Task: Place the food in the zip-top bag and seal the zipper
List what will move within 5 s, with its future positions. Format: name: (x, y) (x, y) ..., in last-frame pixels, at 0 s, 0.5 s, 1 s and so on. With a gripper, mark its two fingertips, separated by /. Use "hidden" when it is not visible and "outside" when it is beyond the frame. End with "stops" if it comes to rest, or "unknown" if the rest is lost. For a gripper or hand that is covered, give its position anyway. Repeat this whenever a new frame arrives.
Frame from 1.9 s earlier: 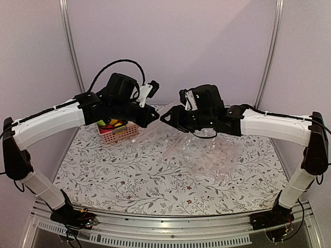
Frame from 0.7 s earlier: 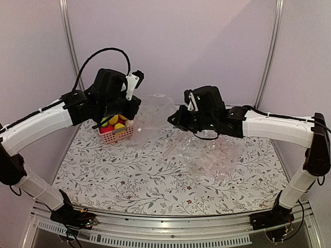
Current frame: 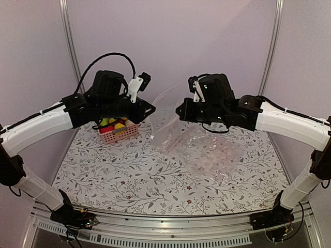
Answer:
clear zip-top bag with white slider: (168, 121) (169, 123) (171, 122) (178, 118) (182, 119) (176, 118) (189, 129) (179, 135) stops
clear bag with pink zipper: (206, 154) (206, 154) (207, 154) (214, 152) (224, 151) stops
robot's left gripper: (149, 107)/(154, 109) (158, 114)/(164, 117) (152, 114)/(152, 114) (149, 107)/(149, 107) (155, 112)/(155, 112) (146, 103)/(146, 103) (159, 122)/(159, 122) (157, 134)/(157, 134) (141, 129)/(157, 128) (121, 107)/(138, 105) (92, 103)/(108, 98)
robot's right gripper: (177, 111)/(177, 111) (176, 113)/(176, 113) (174, 115)/(174, 115) (184, 105)/(184, 105) (187, 109)/(187, 109) (176, 109)/(176, 109) (188, 109)/(188, 109) (178, 131)/(178, 131) (177, 130)/(177, 130) stops

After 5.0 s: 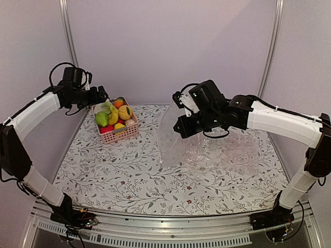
white cauliflower: (103, 107) (103, 107) (103, 107) (102, 108) (100, 104) (101, 92) (113, 82) (148, 105) (153, 110) (156, 115) (160, 119)
robot's left gripper: (91, 101)/(107, 96) (95, 100)/(111, 97) (96, 104)/(110, 103) (99, 104)/(107, 104) (96, 98)/(103, 97) (96, 87)/(103, 86) (110, 81)/(114, 81) (143, 100)/(142, 102) (155, 108)/(154, 109) (150, 112)/(152, 113) (151, 118)/(154, 119)
robot's right gripper: (175, 129)/(175, 129) (172, 130)/(172, 130) (170, 131)/(170, 131) (169, 132)/(169, 132) (169, 131)/(169, 131) (170, 130)/(170, 130) (169, 128)/(169, 128) (168, 126)/(168, 126) (169, 118)/(169, 118) (172, 119)/(172, 119) (167, 119)/(167, 119)

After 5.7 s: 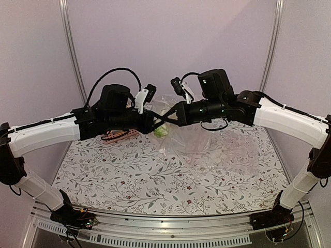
clear zip-top bag with white slider: (180, 127) (177, 129) (175, 132) (172, 135) (170, 138) (167, 140) (165, 143) (165, 141) (164, 133) (164, 138) (163, 138)
white cauliflower: (164, 126) (166, 131) (167, 137) (168, 143) (169, 148) (170, 154) (171, 160) (170, 159) (169, 150) (170, 158) (167, 157)
robot's left gripper: (161, 119)/(164, 120) (158, 115)/(161, 115) (158, 117)/(161, 118) (157, 118)/(164, 122) (143, 109)/(155, 116) (130, 112)/(143, 112) (142, 115)/(149, 115) (148, 115)/(148, 115) (144, 110)/(145, 110) (119, 103)/(131, 102) (95, 109)/(109, 104)
robot's right gripper: (163, 119)/(163, 119) (162, 121)/(162, 121) (160, 120)/(160, 120) (160, 120)/(160, 120) (166, 117)/(166, 117) (166, 122)/(166, 122) (167, 123)/(167, 123) (166, 118)/(166, 118) (166, 106)/(166, 106) (165, 115)/(165, 115) (164, 116)/(164, 116)

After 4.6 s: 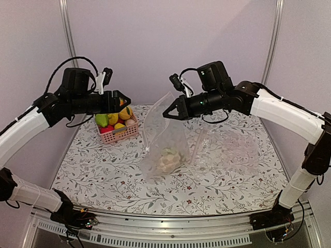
green pear: (102, 119) (102, 119) (102, 119) (102, 119) (102, 119) (102, 119) (99, 114) (96, 106) (108, 90) (134, 87) (150, 94)
robot's left gripper: (117, 103)/(129, 101) (94, 110)/(109, 105) (89, 116)/(103, 110) (93, 117)/(105, 111) (95, 120)/(107, 114) (96, 120)/(107, 115) (96, 120)/(106, 115) (89, 109)/(100, 104) (100, 87)/(109, 84) (132, 82)/(139, 84) (148, 86)/(153, 89)

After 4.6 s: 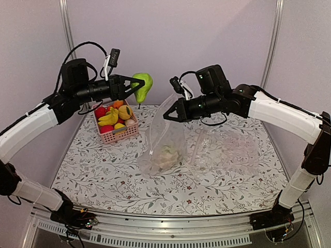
clear zip-top bag with white slider: (164, 139) (164, 139) (164, 139) (165, 139) (165, 140) (166, 140) (168, 140) (170, 140) (173, 140) (170, 138) (169, 138)
white cauliflower: (168, 157) (168, 157) (168, 157) (168, 157) (168, 158) (169, 157) (170, 158) (173, 160) (177, 162) (174, 161) (173, 159)
green pear: (142, 87) (154, 97) (159, 106) (160, 109) (160, 112) (163, 116) (163, 118) (171, 128) (182, 142) (180, 140) (179, 140)
robot's left gripper: (139, 81)/(144, 82) (150, 91)/(156, 94) (155, 100)/(162, 103) (152, 106)/(160, 109) (153, 106)/(163, 112) (158, 109)/(169, 117) (158, 111)/(170, 119) (162, 113)/(176, 121) (162, 113)/(176, 122) (152, 96)/(167, 106) (122, 85)/(139, 88)
robot's right gripper: (165, 117)/(165, 117) (166, 116)/(166, 116) (166, 116)/(166, 116) (167, 116)/(167, 116) (168, 116)/(168, 116) (169, 120)/(169, 120) (169, 117)/(169, 117) (172, 118)/(172, 118) (173, 119)/(173, 119) (171, 116)/(171, 116) (170, 116)/(170, 116)

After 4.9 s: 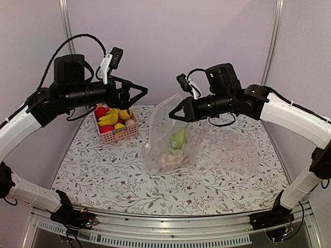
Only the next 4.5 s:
yellow banana bunch: (110, 118) (110, 118) (110, 118) (110, 118) (110, 118) (108, 116) (102, 107) (96, 92) (123, 86) (148, 95)
robot's left gripper: (130, 84)/(146, 90) (105, 101)/(121, 98) (107, 111)/(117, 108) (109, 109)/(116, 107) (110, 113)/(115, 111) (112, 110)/(114, 110) (112, 109)/(113, 109) (98, 84)/(99, 84) (118, 78)/(119, 78) (141, 91)/(140, 91)

